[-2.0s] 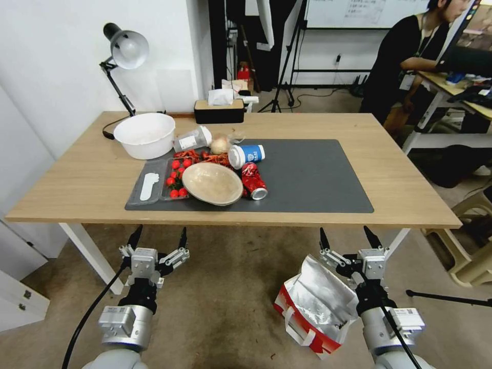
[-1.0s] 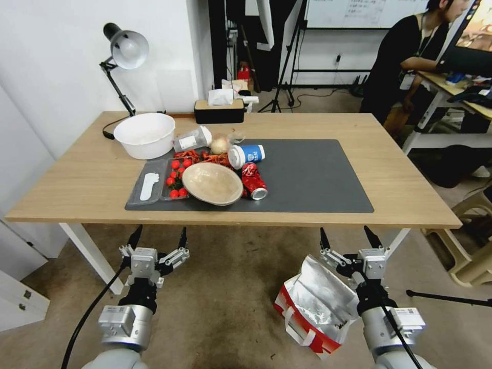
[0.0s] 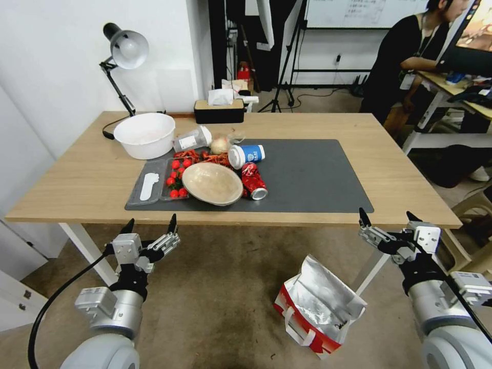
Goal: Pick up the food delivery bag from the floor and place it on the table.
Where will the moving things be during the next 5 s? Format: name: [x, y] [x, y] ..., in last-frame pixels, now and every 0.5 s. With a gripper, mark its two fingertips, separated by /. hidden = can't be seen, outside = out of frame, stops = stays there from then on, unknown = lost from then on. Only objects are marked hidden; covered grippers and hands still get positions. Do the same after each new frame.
red and white delivery bag: [319, 307] [319, 307] [319, 306] [321, 305] [322, 303] [324, 301] [325, 299] [326, 297] [328, 295] [330, 293] [332, 291]

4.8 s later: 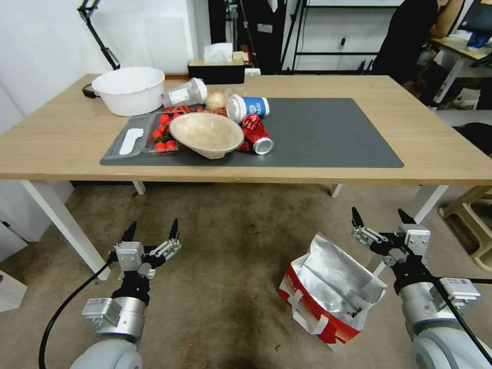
red and white delivery bag: [331, 292] [333, 290] [334, 287] [336, 285] [337, 283] [338, 280] [339, 278] [340, 276] [341, 273] stops
robot's right gripper: [400, 211]/[355, 209] [398, 210]/[354, 208] [398, 209]/[354, 207] [398, 209]/[354, 207] [398, 208]/[353, 207] [397, 208]/[353, 206] [398, 205]/[353, 204] [397, 206]/[353, 204] [397, 204]/[353, 204] [396, 204]/[353, 203] [388, 204]/[348, 206]

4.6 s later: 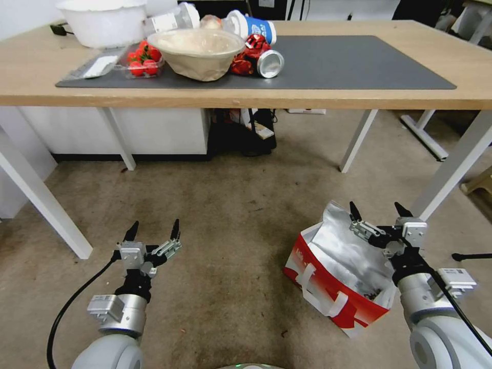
red and white delivery bag: [343, 269] [343, 270] [343, 270] [343, 271] [343, 271] [344, 271] [344, 268] [347, 264] [351, 274] [343, 282] [339, 285]
robot's right gripper: [396, 204]/[352, 203] [385, 203]/[346, 207] [368, 203]/[341, 216] [357, 206]/[334, 218] [348, 212]/[330, 223] [341, 216]/[333, 222] [338, 223]/[338, 223] [333, 211]/[333, 211] [338, 202]/[338, 202] [320, 210]/[320, 211] [316, 220]/[316, 220]

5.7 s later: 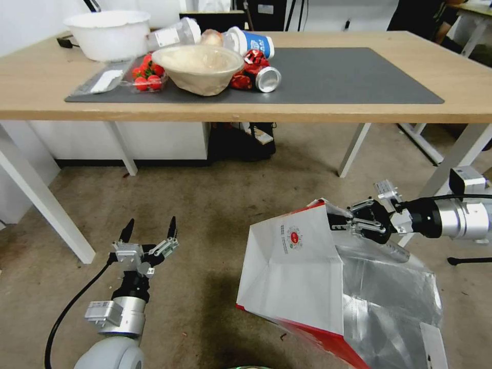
red and white delivery bag: [341, 289] [341, 291] [341, 294] [341, 295] [342, 295] stops

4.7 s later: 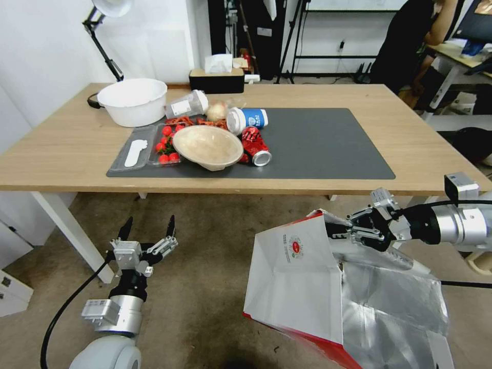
red and white delivery bag: [344, 298] [344, 298] [344, 298] [344, 298] [344, 299] [344, 299] [344, 300] [342, 295] [339, 257] [351, 199] [364, 150]
robot's right gripper: [316, 232]/[316, 233] [317, 232]/[317, 233] [316, 233]/[316, 233] [316, 233]/[316, 233] [316, 233]/[316, 234] [316, 234]/[316, 234] [316, 234]/[316, 234] [314, 233]/[314, 233] [321, 188]/[321, 188] [360, 78]/[360, 78] [382, 80]/[382, 80]

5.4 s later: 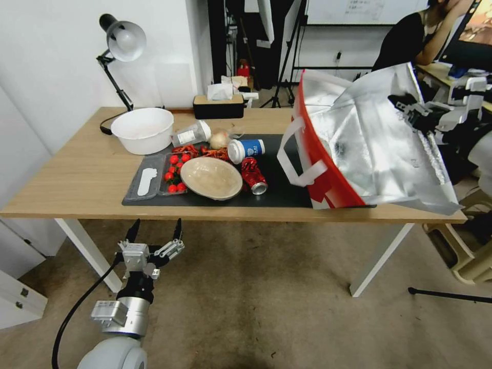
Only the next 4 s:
red and white delivery bag: [367, 145] [366, 137] [363, 135] [361, 133] stops
robot's right gripper: [393, 97]/[393, 97] [405, 106]/[405, 106] [408, 107]/[408, 107] [430, 95]/[406, 95] [400, 90]/[369, 97] [365, 151]/[331, 170] [395, 203]/[352, 209] [389, 225]/[347, 227] [386, 224]/[346, 226]

